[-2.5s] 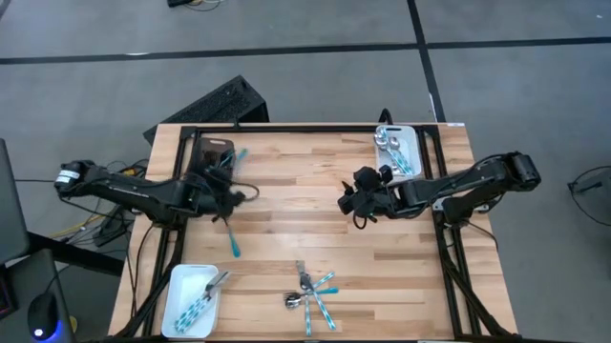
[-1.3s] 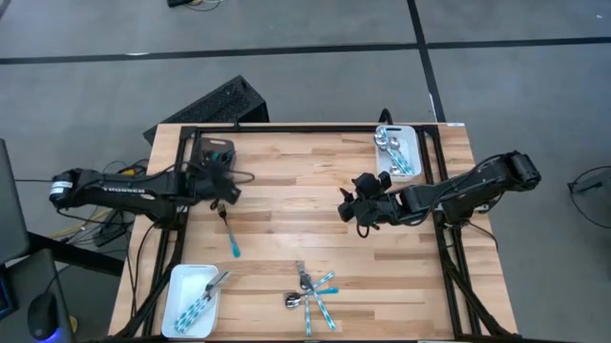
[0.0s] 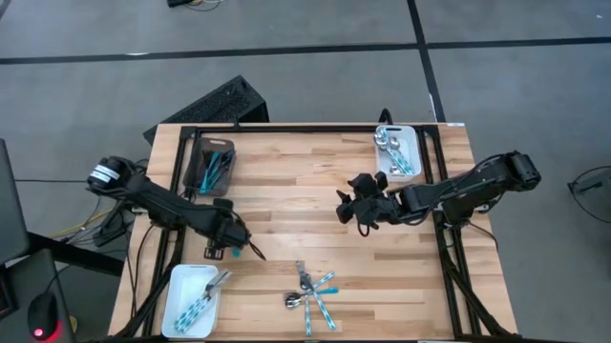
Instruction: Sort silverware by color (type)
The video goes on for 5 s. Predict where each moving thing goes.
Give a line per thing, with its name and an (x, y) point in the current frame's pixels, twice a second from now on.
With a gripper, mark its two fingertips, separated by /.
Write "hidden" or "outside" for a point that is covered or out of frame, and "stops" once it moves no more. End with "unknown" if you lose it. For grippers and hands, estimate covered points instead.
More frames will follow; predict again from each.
teal-handled fork: (229, 231) (231, 231) (284, 224) (305, 222) (318, 220) (311, 209) hidden hidden hidden (209, 160) (209, 160)
robot's left gripper: (225, 224)/(222, 236) (225, 218)/(223, 229) (253, 216)/(252, 228) (293, 211)/(293, 224) (315, 210)/(313, 222) (306, 212)/(306, 213) (268, 163)/(268, 163) (215, 153)/(215, 153) (207, 152)/(212, 154) (224, 154)/(231, 159) (266, 169)/(269, 178)
robot's right gripper: (337, 191)/(348, 182) (337, 193)/(348, 183) (338, 200)/(348, 189) (342, 206)/(352, 195) (356, 222)/(365, 211) (354, 214)/(365, 204) (353, 205)/(364, 196) (352, 205)/(363, 196) (350, 206)/(361, 196) (348, 206)/(359, 197) (321, 231)/(327, 223)

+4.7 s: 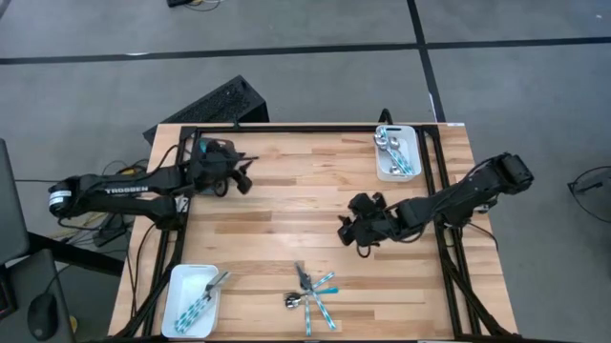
knife with blue checkered handle: (316, 295) (316, 295) (316, 295) (316, 295) (312, 292) (312, 284) (318, 249) (307, 218) (296, 209) (294, 208) (293, 212)
spoon with blue checkered handle: (309, 290) (309, 290) (309, 290) (309, 290) (309, 288) (312, 281) (314, 274) stops
spoon with blue checkered handle: (307, 304) (307, 304) (307, 304) (307, 304) (309, 303) (309, 297) (308, 290) stops
teal-handled fork: (311, 293) (311, 293) (311, 293) (311, 293) (311, 292) (312, 285) (314, 278) stops
robot's left gripper: (244, 154)/(250, 160) (270, 186)/(271, 196) (269, 236)/(267, 246) (274, 230)/(274, 241) (275, 229)/(274, 239) (274, 226)/(274, 236) (273, 223)/(274, 233) (278, 209)/(280, 219) (284, 195)/(286, 205) (286, 193)/(286, 194) (286, 196)/(286, 196)
robot's right gripper: (339, 214)/(349, 205) (310, 244)/(315, 238) (301, 280)/(305, 270) (322, 311)/(325, 299) (321, 311)/(324, 299) (330, 290)/(331, 287) (327, 261)/(329, 259) (313, 221)/(315, 219) (301, 214)/(303, 212) stops

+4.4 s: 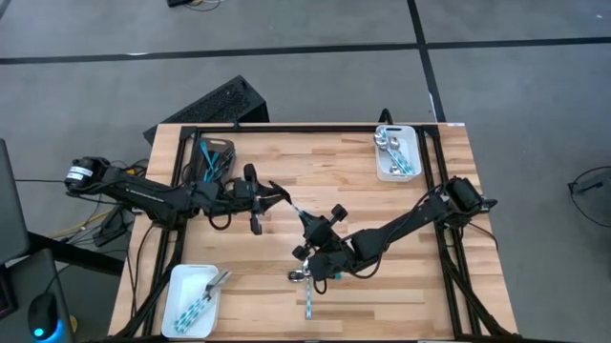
knife with blue checkered handle: (294, 207) (293, 212) (283, 212) (227, 241) (200, 286) (198, 296) (204, 298) (208, 293) (210, 291) (208, 295) (207, 295)
spoon with blue checkered handle: (315, 272) (315, 272) (315, 272) (315, 272) (315, 272) (315, 272) (315, 272) (313, 266) (306, 250) (316, 212) (367, 157)
robot's left gripper: (285, 191)/(286, 194) (286, 196)/(286, 196) (278, 204)/(278, 205) (233, 229)/(233, 229) (208, 272)/(208, 272) (204, 273)/(204, 276) (231, 241)/(231, 251) (249, 238)/(249, 248) (258, 225)/(260, 234) (262, 206)/(266, 213) (262, 208)/(266, 216)
robot's right gripper: (301, 215)/(303, 212) (299, 218)/(301, 216) (294, 224)/(300, 217) (294, 218)/(303, 208) (292, 218)/(300, 208) (300, 240)/(305, 229) (319, 270)/(321, 258) (321, 275)/(322, 270) (313, 255)/(314, 253) (311, 216)/(312, 215) (373, 156)/(375, 155)

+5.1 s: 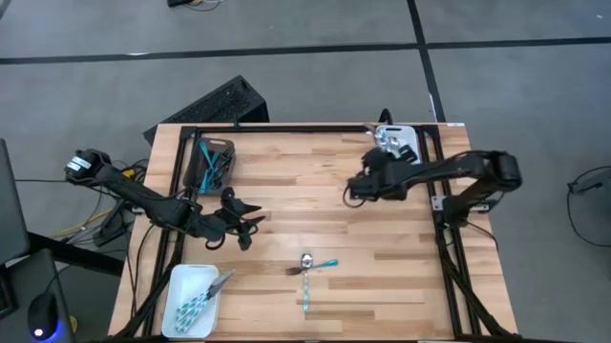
spoon with blue checkered handle: (379, 146) (386, 150) (389, 152) (390, 153) (390, 153) (390, 153) (390, 153) (390, 153) (390, 153) hidden (390, 153)
spoon with blue checkered handle: (306, 282) (306, 282) (306, 282) (306, 282) (306, 282) (305, 282) (326, 248) (356, 198) (383, 152) hidden (391, 155)
teal-handled fork: (312, 268) (312, 268) (312, 268) (312, 268) (312, 267) (311, 267) (334, 255) (359, 247) (366, 256) stops
robot's left gripper: (262, 208)/(265, 215) (260, 203)/(263, 210) (260, 205)/(263, 212) (257, 197)/(261, 204) (257, 200)/(261, 207) (257, 200)/(261, 207) (256, 200)/(261, 206) (256, 199)/(260, 206) stops
robot's right gripper: (382, 151)/(383, 151) (391, 156)/(394, 154) (368, 168)/(377, 163) (325, 224)/(329, 214) (305, 255)/(309, 245) (307, 262)/(310, 254) (314, 252)/(314, 251) (339, 184)/(339, 184) (385, 128)/(385, 128) (385, 133)/(388, 130) (366, 185)/(370, 176)

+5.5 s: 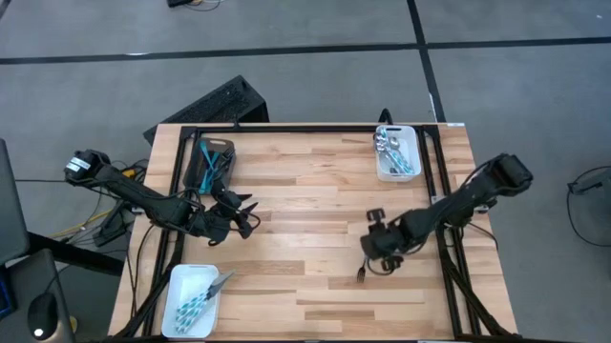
teal-handled fork: (366, 256) (359, 260) (351, 264) (347, 265) (347, 265) (327, 252) (295, 237) (270, 228) (264, 214) (242, 190) (212, 165)
robot's left gripper: (253, 195)/(258, 202) (253, 194)/(258, 201) (253, 193)/(258, 200) (250, 188)/(255, 195) (246, 182)/(252, 188) (248, 185)/(254, 192) (264, 203)/(267, 210) (265, 223)/(265, 231) (265, 217)/(265, 222) (261, 185)/(261, 185) (211, 149)/(211, 149)
robot's right gripper: (372, 246)/(369, 236) (365, 266)/(361, 259) (357, 262)/(352, 256) (352, 257)/(343, 251) (355, 263)/(345, 259) (338, 254)/(338, 254) (294, 209)/(294, 209) (283, 224)/(285, 217) (283, 233)/(285, 226) (301, 213)/(303, 209) (313, 205)/(315, 201)

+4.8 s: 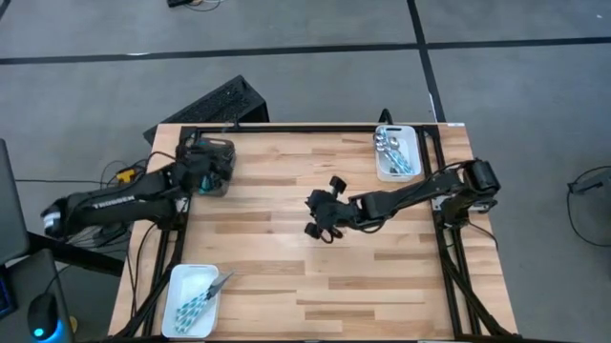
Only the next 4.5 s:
robot's left gripper: (222, 149)/(222, 149) (208, 150)/(210, 151) (229, 147)/(235, 152) (227, 173)/(228, 178) (226, 173)/(226, 177) (228, 177)/(228, 181) (232, 180)/(232, 184) (237, 183)/(238, 186) (238, 178)/(239, 181) (239, 179)/(240, 182)
robot's right gripper: (306, 204)/(308, 200) (324, 199)/(327, 195) (341, 196)/(343, 192) (376, 182)/(378, 179) (389, 181)/(389, 180) (379, 186)/(379, 186) (380, 191)/(380, 191) (382, 194)/(382, 194) (378, 200)/(378, 199) (378, 200)/(378, 200)

